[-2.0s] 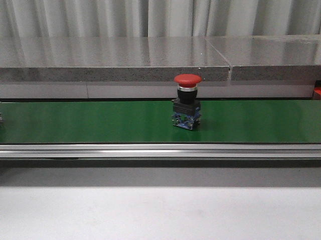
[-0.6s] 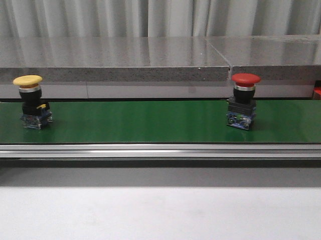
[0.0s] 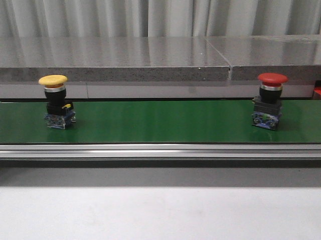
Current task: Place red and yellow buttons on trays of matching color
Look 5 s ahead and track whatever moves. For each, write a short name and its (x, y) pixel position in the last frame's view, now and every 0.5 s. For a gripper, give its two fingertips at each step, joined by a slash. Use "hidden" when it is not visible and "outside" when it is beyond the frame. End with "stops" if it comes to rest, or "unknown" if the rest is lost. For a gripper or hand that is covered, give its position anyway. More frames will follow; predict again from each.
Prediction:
red mushroom push button: (269, 101) (289, 101) (309, 101) (320, 101) hidden hidden hidden hidden hidden hidden hidden
yellow mushroom push button: (58, 103) (77, 102) (97, 102) (116, 102) (135, 102) (154, 101) (174, 101) (194, 101) (214, 101) (234, 101) (254, 101)
robot's right gripper: outside outside (302, 75)/outside (305, 80)/outside outside outside outside outside outside outside outside

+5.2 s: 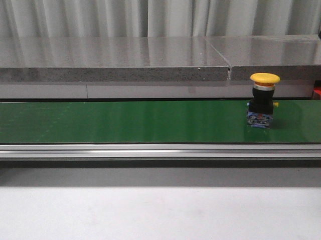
yellow mushroom push button: (262, 101) (284, 101) (306, 105) hidden hidden hidden hidden hidden hidden hidden hidden
robot's right gripper: outside (292, 80)/outside (280, 99)/(295, 99) outside outside outside outside outside outside outside outside

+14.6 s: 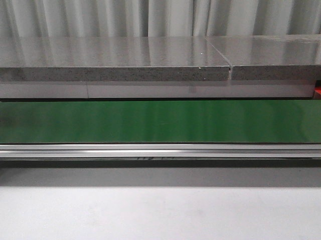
red mushroom push button: hidden (1, 101) (13, 101) (30, 101) (49, 100) (69, 100) (89, 100) (107, 100) (125, 100) (144, 100) (163, 100)

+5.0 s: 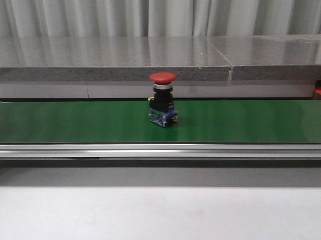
red mushroom push button: (163, 100) (183, 100) (202, 100) (220, 100) (239, 99) (259, 99) (279, 99) (300, 98) (314, 98) hidden hidden
yellow mushroom push button: hidden hidden hidden (2, 105) (17, 104) (36, 104) (55, 104) (76, 104) (94, 104) (113, 104) (132, 104)
robot's right gripper: outside outside outside outside outside outside outside (296, 78)/outside (295, 80)/(314, 82) outside outside

